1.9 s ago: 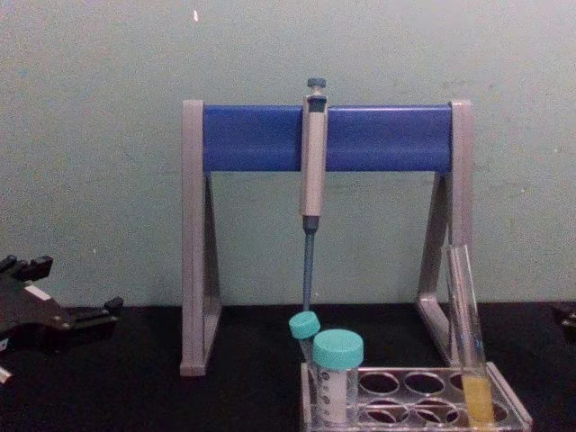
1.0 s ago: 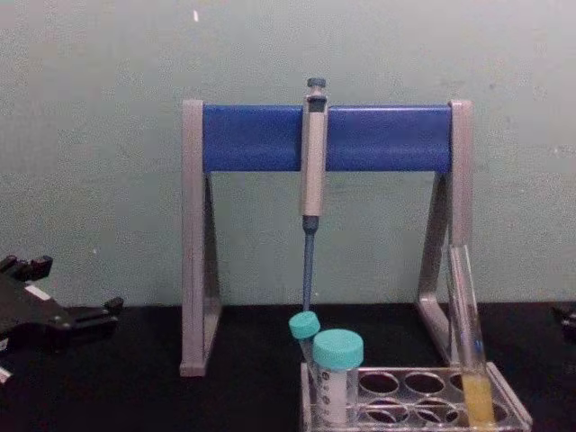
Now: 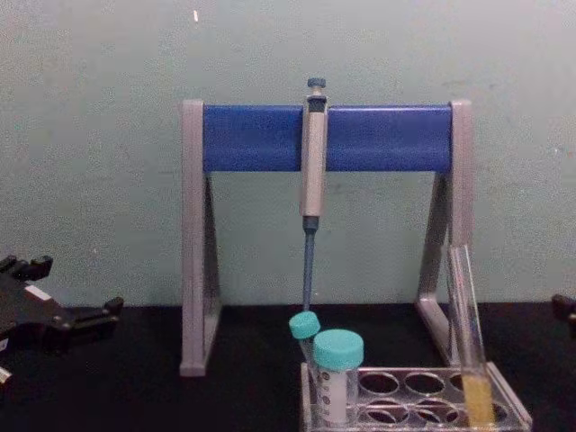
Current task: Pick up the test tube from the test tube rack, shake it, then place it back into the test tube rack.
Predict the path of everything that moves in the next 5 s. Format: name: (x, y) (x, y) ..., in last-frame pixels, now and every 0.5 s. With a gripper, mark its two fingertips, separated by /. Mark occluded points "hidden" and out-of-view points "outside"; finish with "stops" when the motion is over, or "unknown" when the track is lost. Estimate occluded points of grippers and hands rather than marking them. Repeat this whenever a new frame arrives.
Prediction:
glass test tube with yellow liquid: (472, 351) (472, 351) (472, 351) (472, 351) (472, 351) (472, 351) (472, 351) (478, 350) (482, 348) (483, 347) (480, 340)
robot's right gripper: (559, 303)/outside (520, 325)/(574, 270) (471, 325)/(522, 277) (449, 317)/(498, 278) (443, 321)/(490, 285) (440, 321)/(486, 287) (441, 320)/(485, 288) (451, 311)/(474, 294) (459, 307)/(471, 298) (460, 307)/(471, 298) (458, 301)/(469, 292)

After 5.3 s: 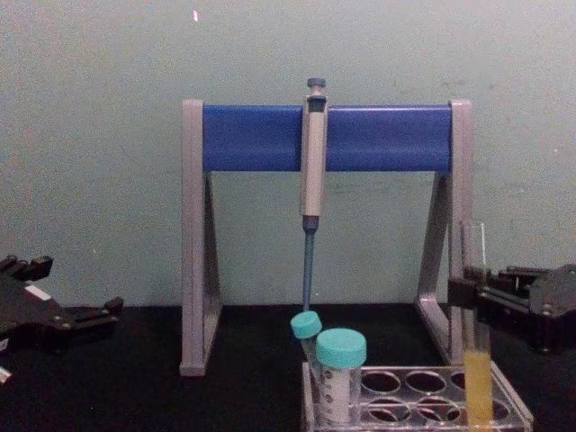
glass test tube with yellow liquid: (476, 329) (480, 307) (486, 271) (480, 239) (462, 224) (441, 224) (462, 240) (505, 239) (501, 239) (466, 251) (520, 246)
robot's right gripper: (453, 286)/(464, 277) (457, 259)/(468, 250) (468, 215)/(480, 207) (465, 183)/(478, 177) (449, 170)/(462, 164) (424, 167)/(437, 162) (433, 182)/(444, 176) (511, 186)/(522, 179) (447, 174)/(458, 168) (449, 190)/(459, 183) (501, 188)/(512, 182)

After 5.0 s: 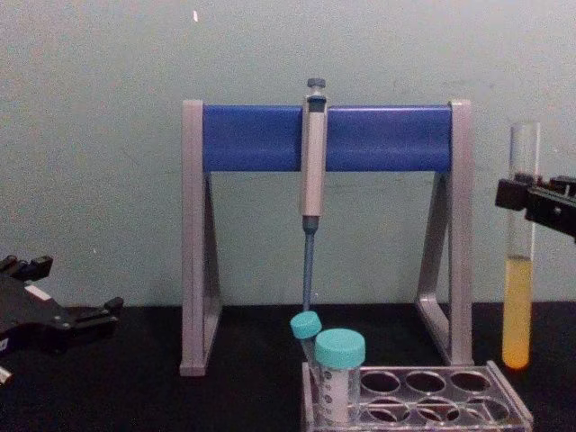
glass test tube with yellow liquid: (520, 246) (464, 232) (453, 240) (478, 235) (461, 224) (465, 231) (501, 246) (502, 275) (494, 298) (490, 310) (482, 328)
robot's right gripper: (501, 188)/(512, 182) (443, 174)/(454, 168) (420, 179)/(430, 173) (471, 184)/(482, 178) (438, 166)/(450, 161) (451, 175)/(460, 169) (484, 186)/(494, 179) (484, 218)/(493, 211) (473, 242)/(483, 235) (468, 255)/(478, 248) (461, 280)/(470, 272)

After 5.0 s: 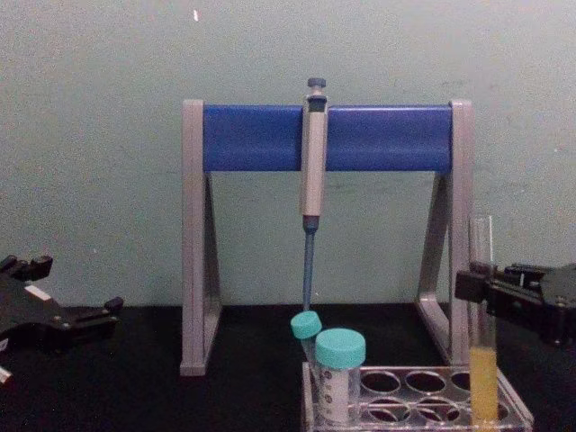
glass test tube with yellow liquid: (482, 328) (481, 338) (478, 346) (479, 350) (480, 350) (476, 350) stops
robot's right gripper: (461, 280)/(470, 272) (459, 291)/(469, 283) (455, 303)/(464, 295) (454, 308)/(463, 300) (455, 308)/(464, 300) (454, 310)/(464, 301) (441, 317)/(470, 293) (439, 321)/(476, 289) (446, 272)/(488, 241) (521, 172)/outside (535, 293)/outside

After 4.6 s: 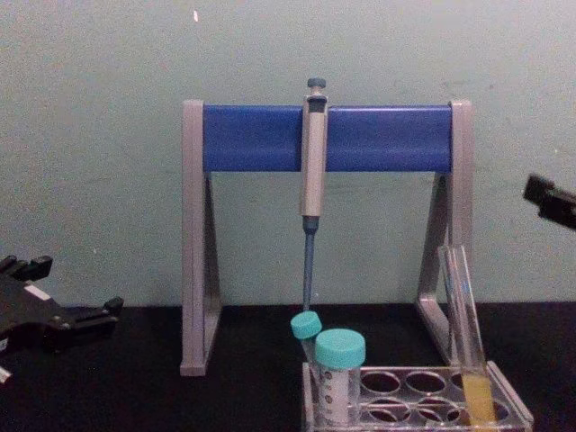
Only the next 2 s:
robot's right gripper: (533, 188)/outside (531, 308)/outside (526, 315)/outside stops

